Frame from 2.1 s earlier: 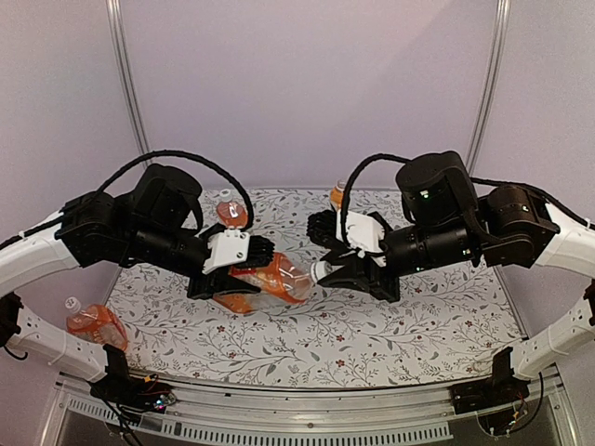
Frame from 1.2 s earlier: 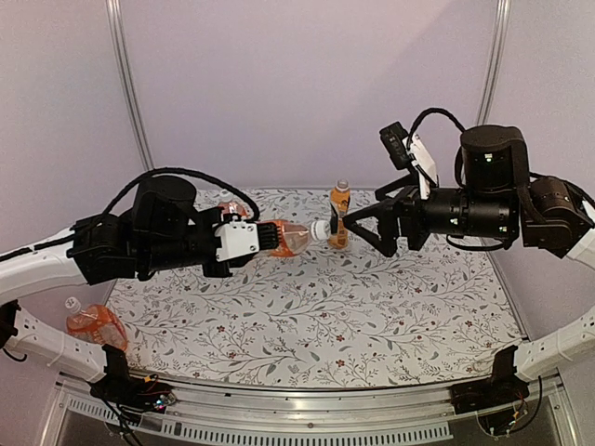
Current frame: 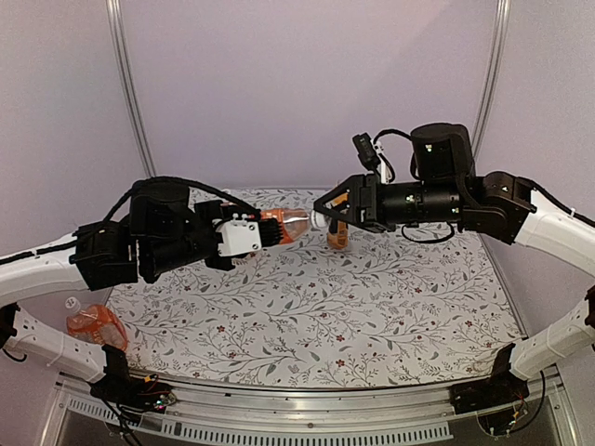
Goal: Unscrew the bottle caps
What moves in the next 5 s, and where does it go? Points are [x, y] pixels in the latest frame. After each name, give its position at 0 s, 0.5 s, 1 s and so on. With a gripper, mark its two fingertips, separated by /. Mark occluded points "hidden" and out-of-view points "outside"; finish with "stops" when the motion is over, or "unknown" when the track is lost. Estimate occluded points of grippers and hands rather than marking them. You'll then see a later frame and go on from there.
clear bottle with orange label: [263, 231] [263, 233] [261, 256] [259, 289] [262, 285] [264, 283] [261, 291] [258, 299] [260, 270] [254, 247] [251, 242]
white bottle cap: [320, 219] [320, 221] [318, 249] [320, 286] [324, 282] [327, 279] [341, 283] [354, 287] hidden hidden hidden
robot's left gripper: [257, 212]/[261, 231] [257, 214]/[261, 233] [258, 241]/[259, 261] [259, 280]/[254, 300] [264, 273]/[260, 293] [265, 270]/[261, 291] [265, 275]/[262, 295] [257, 286]/[252, 306] [253, 264]/[252, 284] [241, 231]/[245, 250] [240, 229]/[244, 248]
robot's right gripper: [317, 206]/[331, 212] [317, 220]/[322, 223] [312, 256]/[318, 250] [320, 296]/[320, 279] [324, 289]/[325, 272] [325, 286]/[325, 269] [326, 293]/[325, 276] [338, 301]/[336, 283] [368, 240]/[375, 230] [388, 304]/[397, 300] [375, 323]/[384, 319]

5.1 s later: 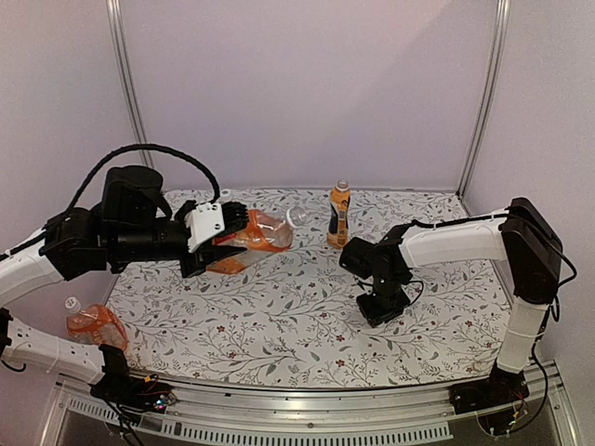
clear bottle with orange label: [251, 242] [252, 243] [252, 245] [253, 247] [254, 249] [254, 250] [265, 248] [381, 224] [395, 224] stops
robot's left gripper: [240, 229]/[244, 248] [241, 230]/[245, 250] [244, 228]/[247, 248] [249, 239]/[250, 259] [249, 238]/[250, 259] [249, 238]/[250, 259] [245, 219]/[250, 277] [234, 211]/[247, 266] stops
robot's right gripper: [374, 324]/[383, 320] [362, 314]/[390, 301] [338, 245]/[359, 216] [304, 226]/[317, 179] [277, 236]/[285, 190] [283, 234]/[285, 218] [287, 230]/[291, 218] [398, 193]/[409, 192] [394, 194]/[403, 194] [392, 196]/[402, 197] [381, 200]/[411, 202]

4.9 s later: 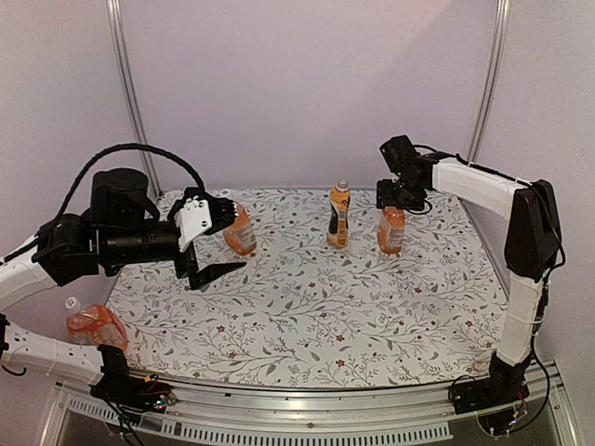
clear bottle with orange label: [237, 226] [237, 226] [237, 226] [237, 226] [242, 227] [238, 227] [240, 227] [249, 229] [252, 229] [258, 221] [261, 217]
white bottle cap: [225, 194] [225, 194] hidden hidden hidden hidden hidden [238, 195] [241, 193] [245, 183] [246, 178]
robot's left gripper: [230, 209]/[244, 264] [231, 209]/[244, 264] [213, 160]/[239, 184] [216, 188]/[238, 201] [223, 200]/[235, 208] [225, 203]/[231, 207] [226, 197]/[232, 202] [236, 204]/[242, 211] [239, 199]/[245, 206] [241, 187]/[247, 194] [243, 188]/[249, 195]
robot's right gripper: [384, 201]/[410, 203] [379, 194]/[413, 197] [390, 162]/[427, 167] [395, 183]/[433, 187] [397, 188]/[436, 193] [398, 189]/[436, 194] [399, 189]/[437, 193] [397, 190]/[435, 194] [393, 189]/[432, 192] [306, 214]/[344, 190] [260, 238]/[293, 211]

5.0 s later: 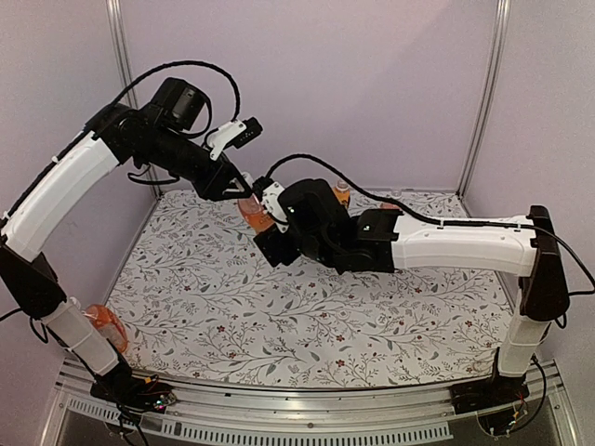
clear bottle with orange label: [261, 216] [266, 213] [280, 210] [282, 212] [284, 212] [284, 208] [285, 209] [295, 211] [277, 220] [273, 220] [258, 209]
white bottle cap: [246, 177] [253, 173] [274, 159] [288, 148] [297, 141] [296, 139] [297, 140] [308, 142] [286, 150] [280, 152] [287, 178]
robot's left gripper: [243, 188]/[249, 194] [238, 177]/[253, 194] [222, 143]/[237, 171] [227, 203]/[219, 251] [248, 207]/[239, 247] [253, 202]/[250, 247] [250, 199]/[244, 248] [243, 205]/[238, 254] [265, 204]/[259, 246] [267, 221]/[264, 238] [242, 193]/[248, 211]
robot's right gripper: [260, 236]/[292, 211] [266, 229]/[277, 221] [276, 225]/[287, 217] [291, 228]/[295, 215] [292, 241]/[292, 226] [288, 238]/[288, 224] [288, 238]/[288, 224] [302, 239]/[303, 224] [286, 249]/[285, 233] [281, 255]/[281, 221] [299, 191]/[321, 177]

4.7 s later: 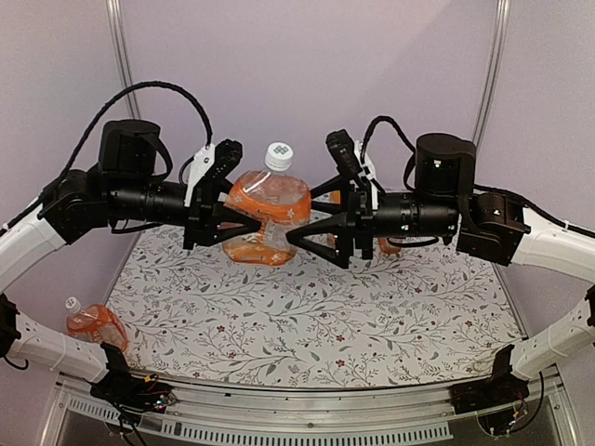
clear bottle with orange label: [267, 212] [251, 206] [252, 207] [246, 238] [247, 287] [250, 265] [254, 243] [256, 231] [252, 256] [249, 281] [249, 285]
white bottle cap: [279, 156] [294, 198] [294, 198] [291, 224] [299, 269] [301, 249] [302, 229] [303, 219] [301, 246] [299, 272] [299, 276]
robot's left gripper: [257, 206]/[260, 224] [239, 194]/[244, 212] [239, 190]/[244, 208] [241, 229]/[241, 249] [247, 278]/[243, 296] [254, 249]/[253, 268] [250, 219]/[253, 237] [249, 215]/[252, 233] [246, 251]/[245, 270] [246, 285]/[240, 303] [247, 281]/[241, 299]
robot's right gripper: [288, 237]/[299, 202] [286, 176]/[311, 174] [289, 198]/[298, 197] [286, 236]/[292, 229] [297, 281]/[297, 266] [308, 266]/[327, 216] [298, 211]/[326, 209] [301, 215]/[311, 215] [296, 259]/[302, 250] [301, 294]/[300, 276] [306, 317]/[306, 254]

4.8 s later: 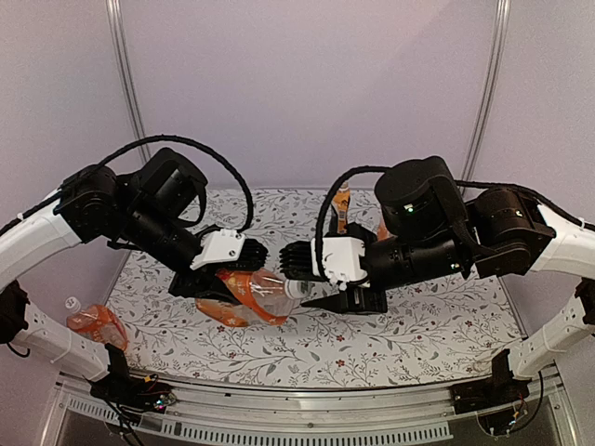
clear bottle with orange label: [246, 295] [252, 269] [256, 250] [255, 267] [253, 284] [250, 291] [251, 272] [258, 243] [256, 240] [250, 280] [244, 303]
white bottle cap: [297, 288] [302, 258] [305, 233] hidden hidden hidden [300, 264] [305, 232] [303, 228] [300, 269] [326, 286]
robot's left gripper: [246, 285]/[241, 303] [253, 254]/[252, 272] [252, 233]/[254, 252] [252, 246]/[251, 265] [255, 278]/[250, 297] [252, 284]/[246, 302] [250, 254]/[249, 272] [252, 230]/[253, 248] [250, 228]/[252, 247] [247, 275]/[244, 293] [250, 287]/[245, 305]
robot's right gripper: [303, 303]/[301, 266] [303, 290]/[321, 234] [296, 236]/[312, 230] [299, 253]/[305, 247] [307, 289]/[306, 274] [309, 306]/[304, 269] [311, 290]/[329, 232] [299, 229]/[321, 226] [300, 233]/[305, 233] [300, 284]/[303, 274] [308, 295]/[306, 280]

